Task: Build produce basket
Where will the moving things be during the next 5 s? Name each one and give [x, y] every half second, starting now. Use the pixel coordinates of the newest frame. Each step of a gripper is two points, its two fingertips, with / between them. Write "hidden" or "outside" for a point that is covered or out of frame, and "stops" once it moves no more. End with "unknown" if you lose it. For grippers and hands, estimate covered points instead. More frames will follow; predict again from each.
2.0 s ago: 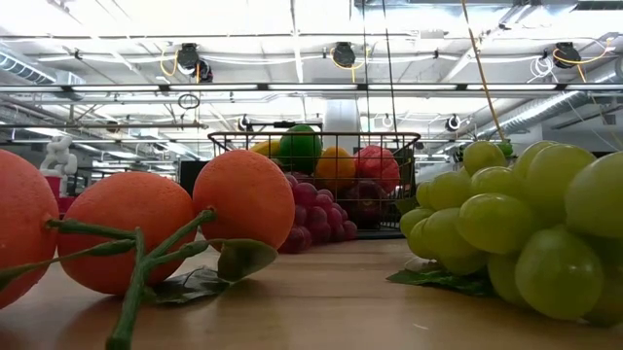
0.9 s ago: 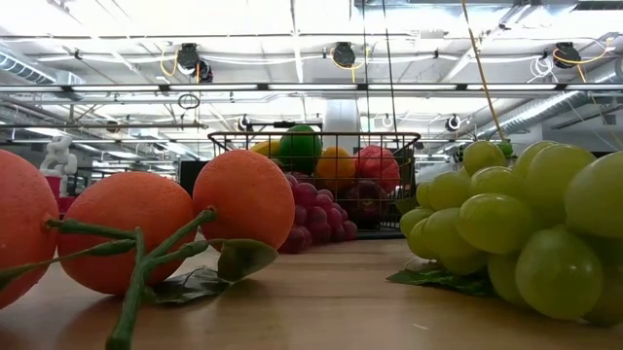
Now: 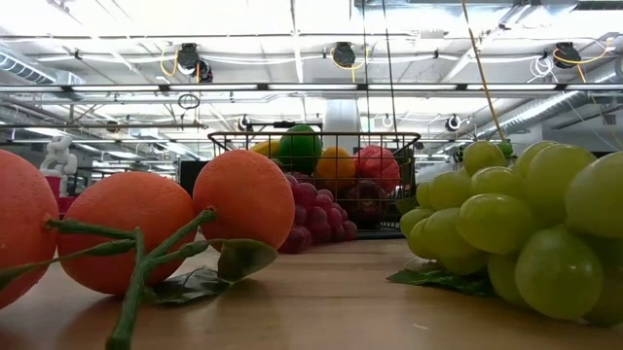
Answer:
small green pear: hidden hidden hidden hidden hidden hidden [355, 64] [349, 107] [344, 142] stops
robot's right gripper: outside outside/[520, 2] outside outside outside outside/[396, 10] [347, 60]/[353, 78] [343, 107]/[354, 125] [343, 77]/[359, 106] [373, 4]/[382, 40] outside/[421, 6]

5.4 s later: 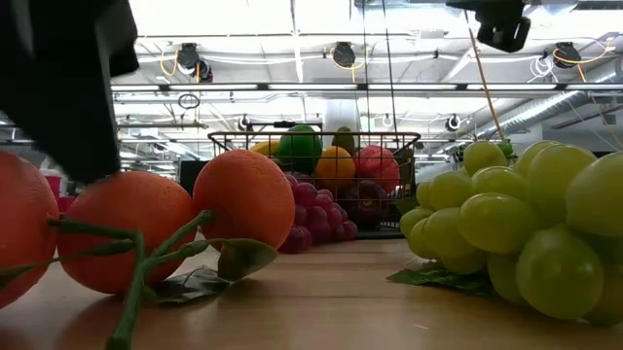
three oranges on a stem: [126, 230] [129, 230] [128, 234] [139, 235] [158, 231] [145, 231] [118, 231] [102, 230] [100, 230] [95, 230] [89, 229]
robot's left gripper: [99, 170]/outside [101, 224]/[53, 209] [152, 230]/[135, 222] [208, 284]/[208, 290] [250, 215]/[228, 215] [275, 254]/[249, 259] [225, 254]/[186, 256] [226, 196]/[187, 187] [204, 231]/[133, 236] [169, 253]/[77, 267] [149, 257]/[43, 275]
robot's right gripper: outside/[449, 4] outside outside outside outside/[471, 1] outside/[472, 15] outside/[472, 30] stops

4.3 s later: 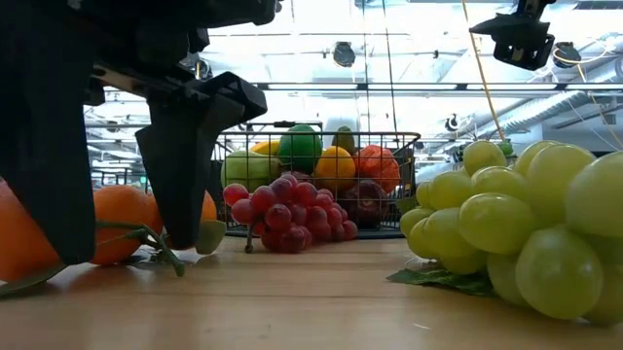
three oranges on a stem: [97, 230] [91, 230] [88, 226] [88, 226] [82, 226] [84, 224] [78, 157] hidden hidden hidden hidden
robot's left gripper: [181, 250]/[80, 268] [163, 254]/[65, 270] [133, 261]/[16, 276] [126, 262]/[7, 276] [139, 259]/[38, 270] [125, 283]/[86, 289] [158, 202]/[157, 202] [235, 19]/[235, 19] outside outside outside
robot's right gripper: outside/[473, 30] outside/[473, 32] outside/[473, 32] outside/[473, 32] outside/[474, 35] outside/[475, 36] outside/[481, 45] [458, 6]/[464, 60] [436, 22]/[449, 69] [433, 35]/[438, 75] [436, 45]/[434, 70]

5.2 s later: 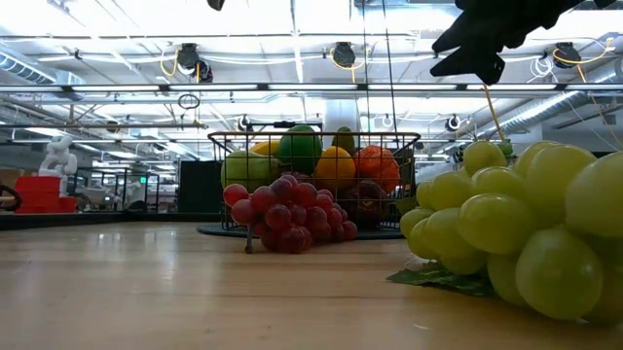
three oranges on a stem: hidden [253, 1] [246, 4] [249, 2] [248, 11] [257, 64] [267, 116] [278, 142] stops
robot's left gripper: outside outside outside outside outside [284, 97]/[285, 96] [287, 120]/[289, 118] [255, 74]/[268, 60] [186, 10]/outside [136, 24]/[140, 5] [124, 23]/outside
robot's right gripper: [434, 50]/[433, 72] [426, 55]/[431, 75] [424, 42]/[433, 64] [432, 50]/[444, 74] [443, 46]/[454, 72] [519, 73]/[526, 100] [530, 84]/[530, 106] [472, 28]/[478, 61] [444, 51]/[463, 89] [458, 134]/[495, 172] [404, 188]/[468, 240]

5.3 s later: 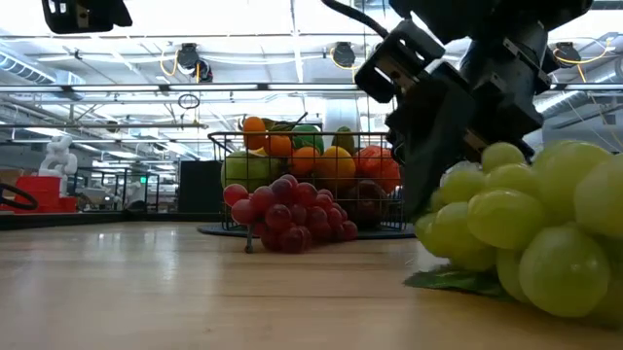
green grape bunch: [531, 227] [491, 194] [370, 95] [347, 9] [381, 3] [396, 5] [396, 8] [385, 3] hidden [391, 2] [382, 14]
robot's left gripper: [126, 24]/[127, 0] [126, 24]/[127, 1] [131, 26]/[133, 3] [152, 36]/[155, 16] [157, 39]/[161, 20] [155, 39]/[160, 20] [167, 42]/[177, 24] [191, 13]/outside outside outside [185, 5]/outside
robot's right gripper: [416, 214]/[466, 251] [389, 186]/[391, 189] [337, 22]/[338, 25] outside outside outside outside outside outside outside outside

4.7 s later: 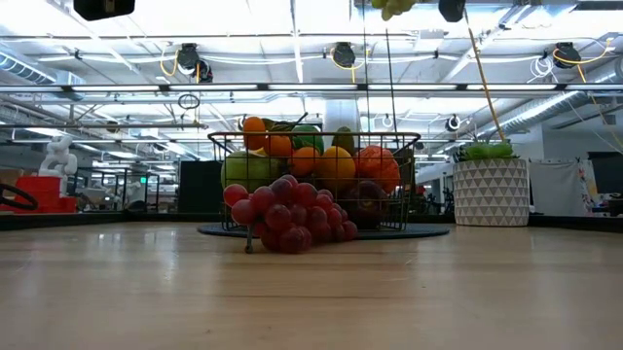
green grape bunch: [391, 2] [376, 21] [381, 73] [381, 120] [365, 131] [363, 135] [365, 140] stops
robot's left gripper: outside [190, 18]/outside [202, 36]/[208, 19] [210, 44]/[217, 28] [213, 47]/[221, 31] [216, 51]/[225, 35] [218, 56]/[227, 41] [216, 57]/[225, 42] [210, 46]/[220, 30] [208, 37]/[215, 15] [192, 137]/[191, 96]
robot's right gripper: outside outside [369, 56]/[370, 58] [373, 81]/[374, 82] [347, 93]/[349, 97] [338, 97]/[348, 115] [357, 56]/[360, 84] [364, 117]/[365, 119] [365, 95]/[365, 96] [389, 3]/[389, 4] outside

